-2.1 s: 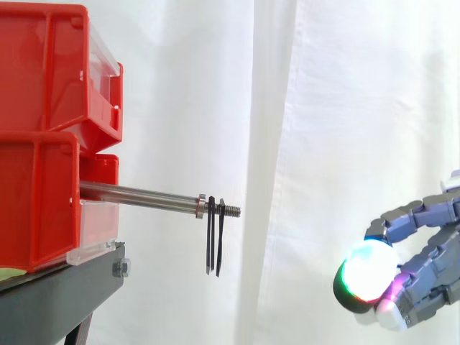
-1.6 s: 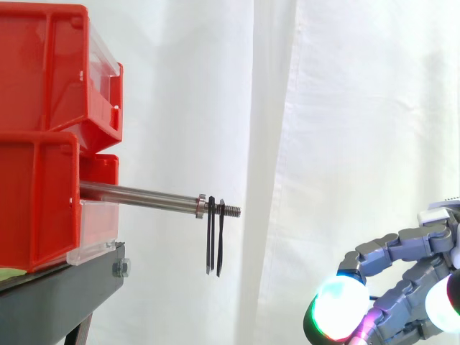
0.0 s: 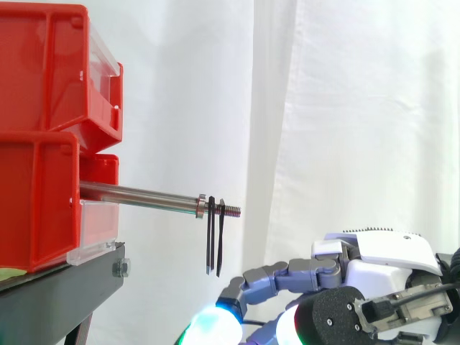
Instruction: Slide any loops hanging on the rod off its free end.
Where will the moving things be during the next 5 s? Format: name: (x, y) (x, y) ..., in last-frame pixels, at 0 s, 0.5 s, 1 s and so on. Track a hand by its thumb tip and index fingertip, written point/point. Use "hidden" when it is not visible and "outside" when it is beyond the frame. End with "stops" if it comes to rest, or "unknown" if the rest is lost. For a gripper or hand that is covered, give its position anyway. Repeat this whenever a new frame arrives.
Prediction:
black rubber band: (210, 236) (210, 236) (210, 236) (210, 236) (210, 236) (210, 236) (210, 236) (210, 235) (213, 232) (217, 232) (224, 230)
black rubber band: (213, 234) (213, 234) (213, 234) (213, 234) (213, 234) (213, 234) (213, 234) (214, 234) (218, 234) (222, 233) (229, 231)
black rubber band: (221, 238) (221, 238) (221, 238) (221, 238) (221, 238) (221, 238) (221, 238) (221, 238) (225, 237) (232, 235) (239, 233)
robot hand with glowing fingertips: (284, 332)/(207, 344) (286, 316)/(202, 335) (260, 305)/(178, 328) (244, 285)/(161, 323) (228, 264)/(143, 319) (230, 244)/(148, 297) (239, 240)/(170, 270) (244, 247)/(188, 268) (245, 259)/(204, 277) (238, 262)/(217, 277) (250, 257)/(230, 276)

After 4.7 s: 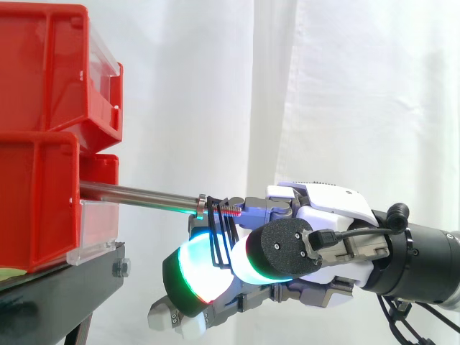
black rubber band: (217, 232) (229, 229) (301, 225) (339, 215) (361, 181) (374, 152) (377, 139) (384, 139) (382, 143) (387, 151) (394, 160)
black rubber band: (222, 234) (234, 230) (306, 225) (343, 214) (366, 179) (379, 149) (382, 139) (389, 129) (385, 137) (388, 142) (392, 149)
black rubber band: (232, 234) (244, 231) (316, 224) (354, 212) (378, 176) (389, 152) (389, 138) (415, 116) (420, 147) (426, 150) (433, 152)
robot hand with glowing fingertips: (238, 262)/(217, 277) (259, 254)/(239, 275) (332, 245)/(314, 268) (371, 228)/(357, 253) (399, 185)/(387, 213) (418, 148)/(405, 177) (420, 143)/(406, 170) (432, 143)/(408, 165) (430, 135)/(412, 159) (432, 136)/(414, 160) (432, 134)/(416, 161)

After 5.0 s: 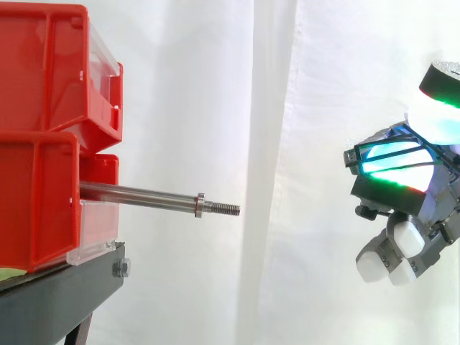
black rubber band: (394, 160) (396, 161) (402, 161) (404, 164) (406, 167) (408, 170) (412, 172) (419, 177) (425, 181) hidden hidden
black rubber band: (392, 149) (395, 148) (397, 150) (408, 155) (418, 160) (428, 165) (433, 167) (439, 169) (441, 171) (449, 170) (457, 168)
black rubber band: (433, 152) (432, 150) (429, 145) (428, 143) (427, 141) (425, 139) (432, 143) (433, 145) (443, 144) (445, 148) (445, 153)
robot hand with glowing fingertips: (432, 134)/(416, 161) (436, 139)/(418, 159) (434, 138)/(420, 158) (436, 137)/(425, 158) (438, 135)/(429, 158) (441, 134)/(433, 158) (446, 138)/(439, 161) (446, 140)/(443, 163) (446, 141)/(445, 165) (446, 142)/(448, 166) (447, 142)/(451, 167)

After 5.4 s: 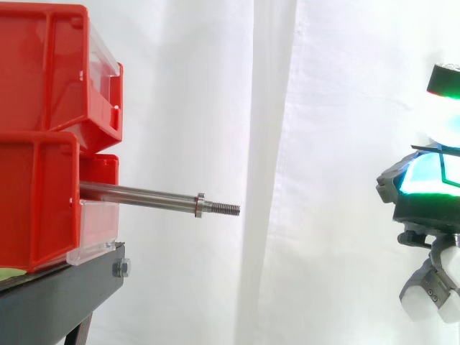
black rubber band: (457, 168) (457, 170) (456, 172) (458, 174) (457, 181) (457, 189) (459, 186) (459, 194) (459, 194) hidden hidden
black rubber band: (444, 151) (445, 151) (447, 150) (448, 149) (450, 149) (452, 150) (453, 149) (456, 149) (453, 151) hidden hidden
robot hand with glowing fingertips: (448, 139)/(451, 167) (451, 141)/(452, 167) (455, 137)/(452, 167) (450, 132)/(453, 165) (450, 140)/(454, 166) (454, 142)/(456, 169) (454, 141)/(456, 169) (456, 140)/(456, 169) (449, 141)/(455, 168) (452, 142)/(457, 169) (456, 142)/(458, 170)

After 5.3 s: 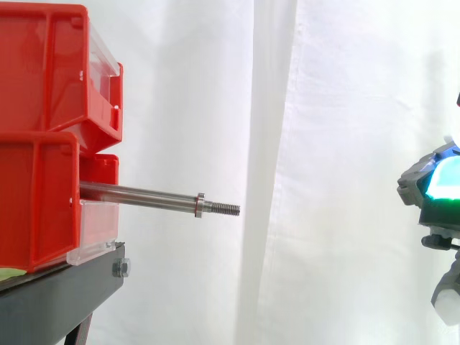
robot hand with glowing fingertips: (459, 142)/(459, 171) (459, 111)/(459, 142) (459, 90)/(459, 115) (459, 126)/(459, 152) (459, 169)/(459, 196) (459, 169)/(459, 196) (459, 171)/(459, 200) (459, 199)/(459, 230) (459, 202)/(459, 232) (459, 185)/(459, 212) (459, 165)/(459, 191)

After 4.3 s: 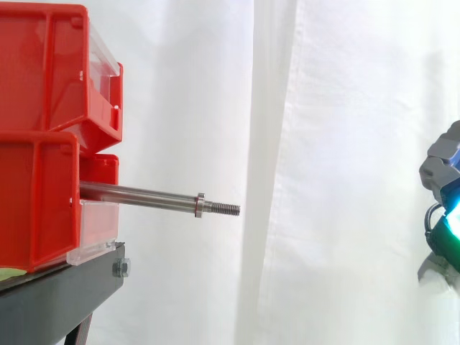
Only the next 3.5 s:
robot hand with glowing fingertips: (459, 196)/(459, 224) (459, 169)/(459, 194) (459, 160)/(459, 186) (459, 154)/(459, 181) stops

